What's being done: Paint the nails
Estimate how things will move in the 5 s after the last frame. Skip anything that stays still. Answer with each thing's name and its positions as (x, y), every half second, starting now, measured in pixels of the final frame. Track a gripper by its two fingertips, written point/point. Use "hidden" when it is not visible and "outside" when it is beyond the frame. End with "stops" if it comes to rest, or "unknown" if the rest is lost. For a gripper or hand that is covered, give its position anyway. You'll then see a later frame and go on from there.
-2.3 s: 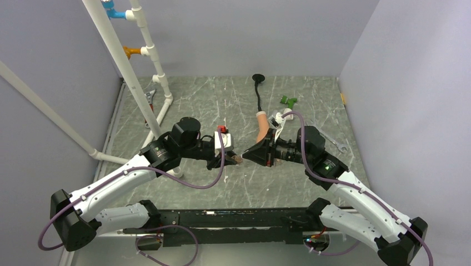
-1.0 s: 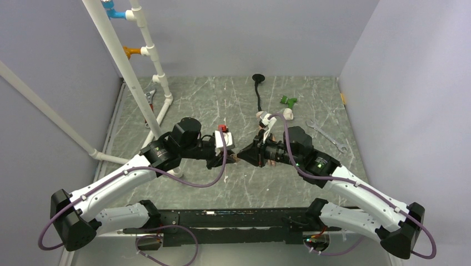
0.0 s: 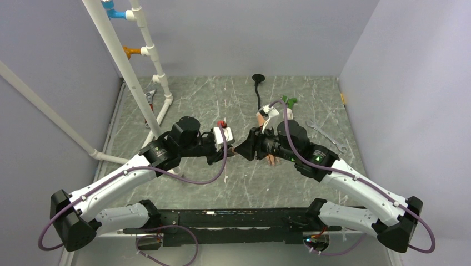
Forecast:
robot's right gripper: (235, 148)/(244, 144) (240, 152)/(252, 140) (244, 160)/(251, 144) (239, 159)/(243, 143) (236, 155)/(238, 143) (234, 151)/(235, 147) (233, 145)/(234, 142) (230, 141)/(232, 138) (228, 150)/(237, 135) (238, 161)/(245, 142) (236, 156)/(241, 143)

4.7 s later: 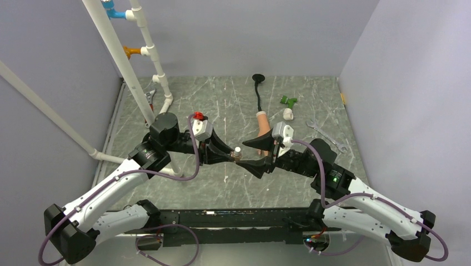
nail polish bottle with white cap: (236, 154) (235, 155) (235, 155) (235, 151) (233, 144) (231, 139) (232, 141) (235, 151) (237, 156) stops
robot's left gripper: (235, 154)/(234, 159) (234, 156)/(234, 160) (234, 156)/(234, 160) (234, 152)/(234, 156) (232, 143)/(232, 147) (230, 141)/(231, 145) (228, 138)/(230, 142) (234, 153)/(234, 157) stops
robot's right gripper: (236, 161)/(242, 143) (235, 154)/(238, 144) (233, 153)/(234, 150) (234, 149)/(235, 145) (232, 138)/(234, 136) (231, 137)/(234, 134) (234, 150)/(248, 131) (243, 159)/(251, 138) (238, 162)/(243, 142) (237, 157)/(238, 150) (236, 155)/(237, 152)

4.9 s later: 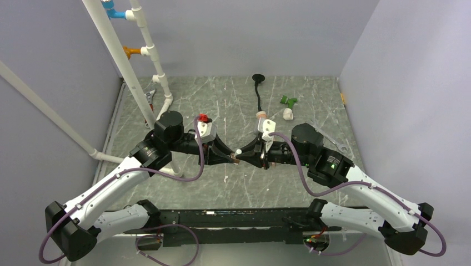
nail polish bottle with white cap: (236, 156) (235, 152) (233, 148) (232, 147) (234, 147) (235, 148) (236, 150) (235, 151) (235, 151) (235, 150) (234, 146)
robot's left gripper: (234, 156)/(234, 160) (234, 153)/(234, 157) (231, 149)/(232, 153) (230, 147)/(231, 151) (231, 147)/(232, 151) (233, 149)/(233, 153) (233, 151)/(234, 156) (233, 151)/(234, 156) (233, 152)/(233, 156) (233, 151)/(233, 155) (231, 145)/(232, 149)
robot's right gripper: (236, 155)/(237, 152) (235, 152)/(237, 148) (233, 146)/(235, 144) (229, 147)/(234, 142) (231, 154)/(245, 137) (237, 160)/(245, 140) (238, 154)/(242, 139) (235, 151)/(238, 140) (233, 148)/(234, 144) (234, 148)/(234, 145) (233, 141)/(235, 139)

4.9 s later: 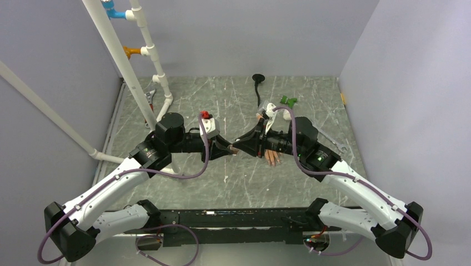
nail polish bottle with white cap: (234, 147) (232, 144) (231, 143) (233, 143) (238, 151) (239, 157) (239, 159) (239, 159) (238, 158) (236, 156) (233, 149)
robot's left gripper: (232, 147)/(233, 151) (230, 143)/(231, 147) (228, 142)/(230, 145) (228, 140)/(230, 143) (235, 152)/(236, 156) (236, 157)/(236, 162) (236, 159)/(236, 163) (236, 159)/(236, 163) (236, 159)/(236, 163) (236, 157)/(236, 161) (233, 149)/(234, 154)
robot's right gripper: (234, 143)/(235, 140) (231, 139)/(234, 137) (230, 137)/(233, 136) (227, 142)/(244, 134) (240, 162)/(248, 143) (244, 160)/(249, 142) (241, 161)/(242, 147) (239, 162)/(240, 150) (238, 158)/(239, 153) (238, 156)/(239, 152) (235, 147)/(236, 144)

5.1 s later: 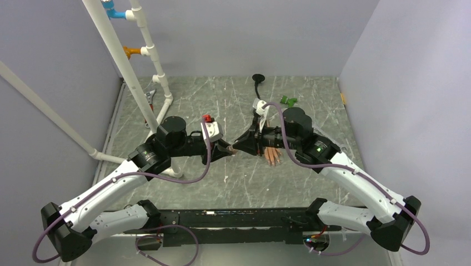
nail polish bottle with white cap: (233, 148) (228, 142) (227, 142) (231, 142) (238, 155) (239, 158) (238, 159) (238, 158) (235, 155) (228, 148) (225, 145)
robot's left gripper: (231, 148)/(233, 152) (227, 142)/(229, 146) (227, 142)/(228, 146) (229, 142)/(230, 146) (236, 156)/(236, 161) (236, 159)/(235, 164) (236, 159)/(235, 164) (236, 159)/(236, 164) (234, 156)/(234, 160) (227, 149)/(228, 153) (224, 143)/(226, 147)
robot's right gripper: (233, 145)/(234, 142) (228, 138)/(230, 136) (223, 141)/(232, 133) (230, 144)/(242, 129) (243, 160)/(246, 143) (239, 162)/(241, 150) (238, 163)/(239, 154) (238, 160)/(238, 156) (236, 155)/(237, 152) (227, 147)/(229, 144) (225, 140)/(228, 138)

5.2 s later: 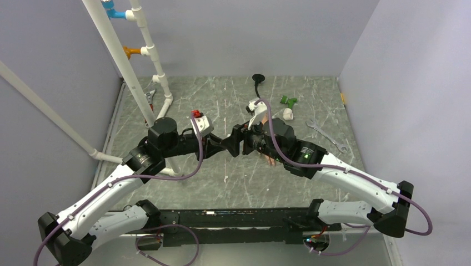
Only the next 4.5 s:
nail polish bottle with white cap: (224, 143) (230, 147) (235, 151) (236, 154) (235, 154) (235, 153) (233, 150) (230, 146) stops
robot's left gripper: (224, 142)/(226, 146) (225, 139)/(227, 143) (233, 151)/(233, 156) (233, 155)/(233, 159) (233, 155)/(233, 159) (233, 153)/(233, 158) (232, 149)/(232, 153) (229, 145)/(230, 149) stops
robot's right gripper: (221, 142)/(234, 134) (228, 149)/(243, 134) (239, 167)/(244, 150) (234, 166)/(239, 148) (234, 153)/(238, 143) (235, 150)/(236, 147) (232, 146)/(234, 143) (230, 141)/(232, 139) (229, 139)/(231, 137) (225, 142)/(235, 136)

